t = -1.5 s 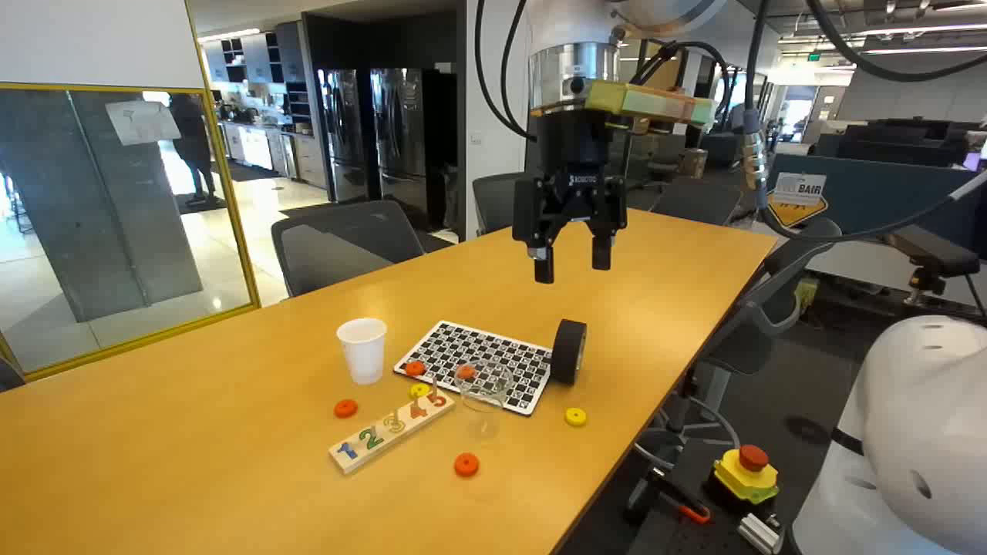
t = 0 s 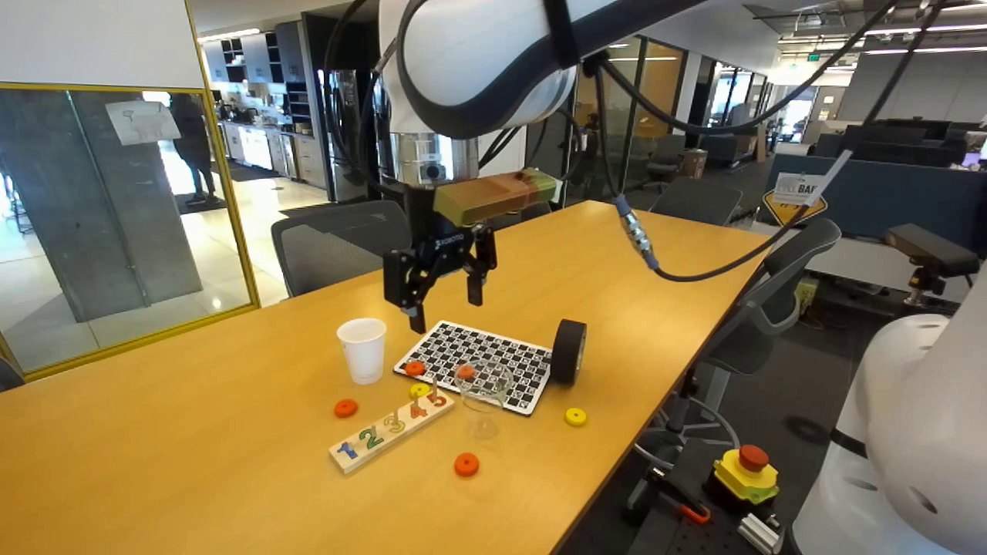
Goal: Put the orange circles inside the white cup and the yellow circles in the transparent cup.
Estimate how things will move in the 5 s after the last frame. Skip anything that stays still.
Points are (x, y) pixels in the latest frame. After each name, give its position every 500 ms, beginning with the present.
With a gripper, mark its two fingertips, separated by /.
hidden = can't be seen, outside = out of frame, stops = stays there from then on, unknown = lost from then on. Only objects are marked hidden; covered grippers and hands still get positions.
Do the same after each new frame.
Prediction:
gripper: (472, 303)/(421, 328) (415, 329)/(361, 351) (383, 354)/(329, 376) (373, 372)/(321, 394) (371, 379)/(322, 399) (369, 390)/(320, 408) (363, 395)/(314, 411) (364, 394)/(315, 409) (366, 396)/(317, 411) (359, 403)/(333, 411) (351, 402)/(329, 410)

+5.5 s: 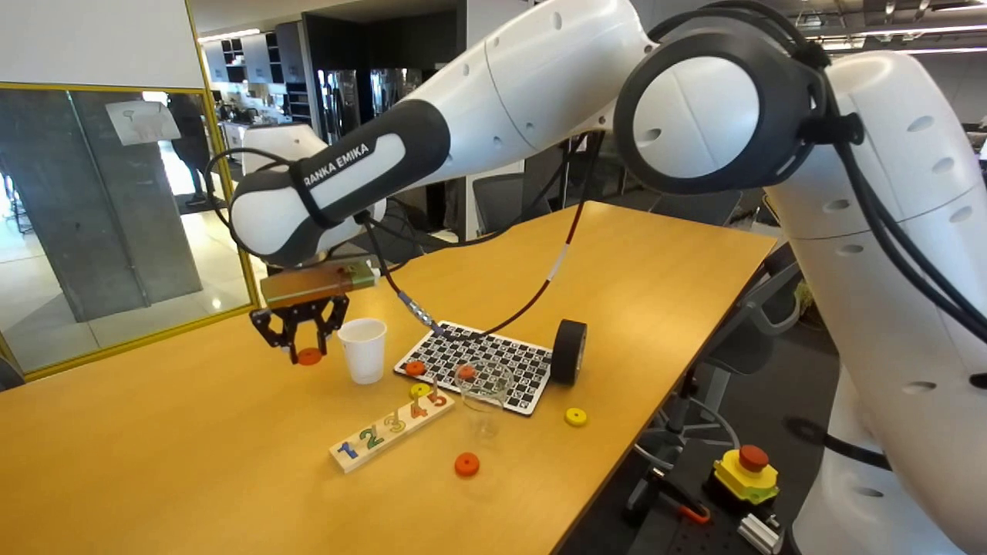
orange ring: (308, 356) (334, 317) (361, 321) hidden hidden hidden hidden hidden hidden hidden hidden
gripper: (322, 352)/(297, 360) (347, 311)/(324, 318) (377, 319)/(357, 326) (382, 315)/(348, 326) (395, 293)/(352, 307) (436, 301)/(404, 322) (436, 337)/(408, 361) (435, 353)/(409, 378) stops

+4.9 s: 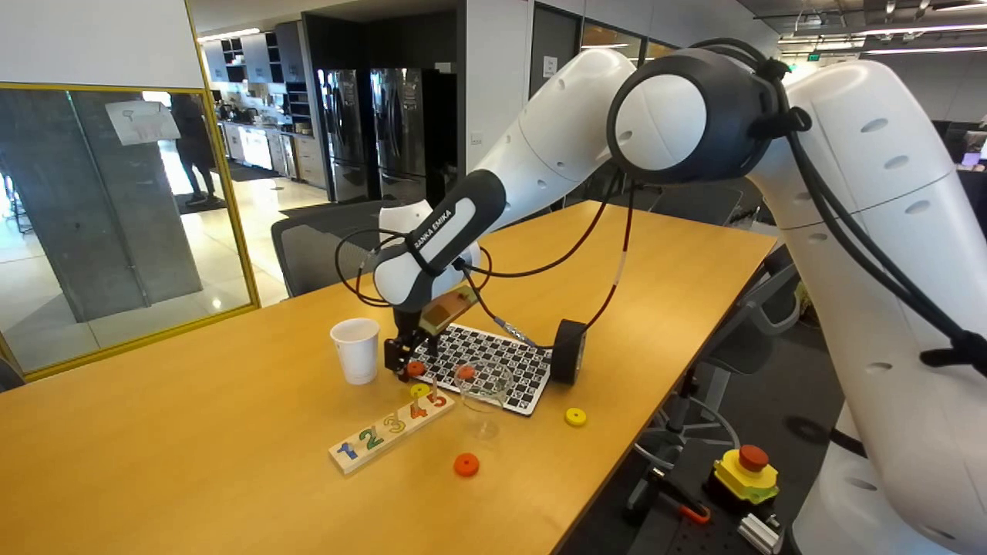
orange ring: (415, 368) (415, 368) (415, 368) (418, 371) (407, 347) (381, 324) (369, 321) (367, 324) hidden hidden hidden
gripper: (433, 356)/(406, 380) (430, 356)/(403, 380) (429, 359)/(405, 380) (427, 366)/(414, 377) (421, 346)/(407, 357) (388, 313)/(372, 324) (379, 319)/(363, 330) (375, 318)/(360, 328) (378, 310)/(349, 328) (400, 287)/(364, 307) (454, 312)/(415, 330)

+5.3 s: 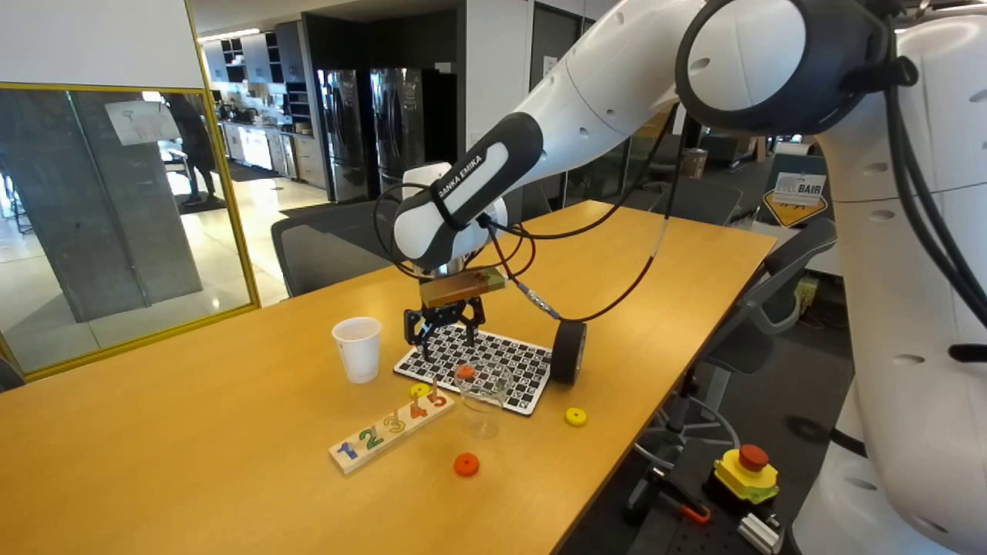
orange ring: (466, 373) (466, 373) (466, 373) (466, 373) (466, 372) (457, 358) (433, 331) (386, 324) (360, 324) (353, 329) hidden
gripper: (469, 344)/(429, 358) (483, 369)/(441, 378) (487, 371)/(445, 378) (488, 371)/(446, 377) (485, 373)/(455, 377) (475, 368)/(456, 371) (442, 328)/(423, 332) (394, 322)/(373, 326) (371, 325)/(349, 329) (366, 324)/(343, 329) (386, 316)/(341, 329)

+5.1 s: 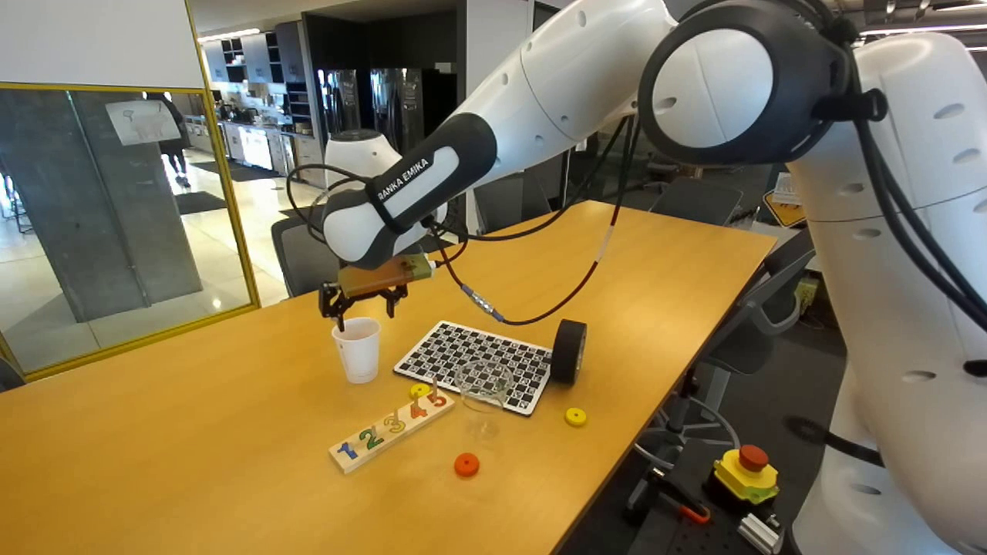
yellow ring: (419, 392) (419, 392) (419, 392) (419, 392) (419, 392) (419, 392) (419, 392) (418, 392) (412, 390) (415, 370) (433, 339)
gripper: (388, 315)/(344, 328) (412, 328)/(368, 345) (431, 364)/(391, 381) (437, 382)/(398, 400) (434, 385)/(394, 402) (432, 385)/(390, 399) (433, 387)/(390, 400) (430, 389)/(393, 400) (422, 391)/(403, 396) (422, 367)/(402, 373) (443, 330)/(423, 337)

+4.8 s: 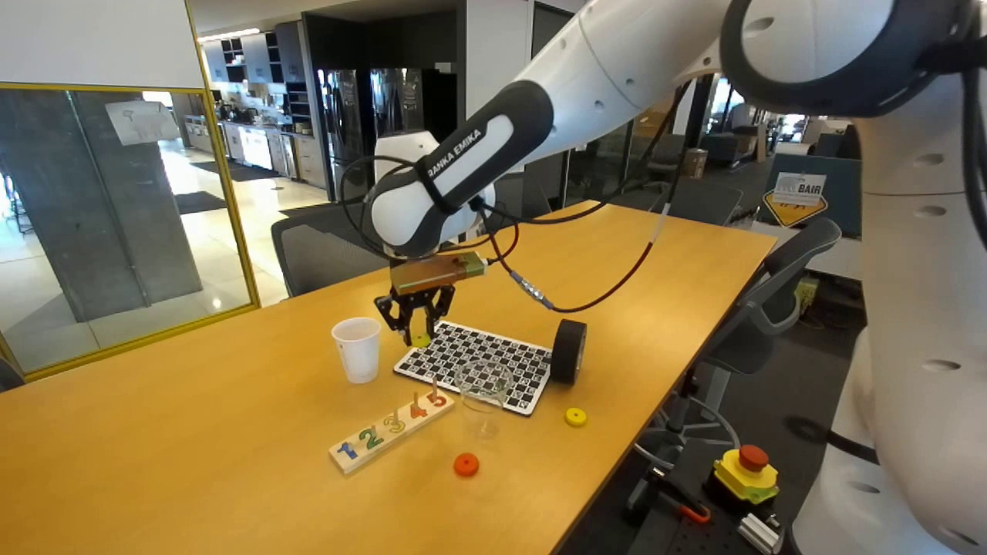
yellow ring: (419, 341) (453, 339) (477, 367) (487, 381) (489, 410) (489, 423) stops
gripper: (430, 337)/(410, 343) (464, 335)/(444, 344) (486, 363)/(467, 372) (497, 375)/(479, 384) (501, 369)/(468, 385) (515, 355)/(469, 371) (573, 369)/(523, 380) (591, 383)/(545, 397) (586, 390)/(545, 405) (591, 403)/(551, 418) (589, 405)/(550, 419)

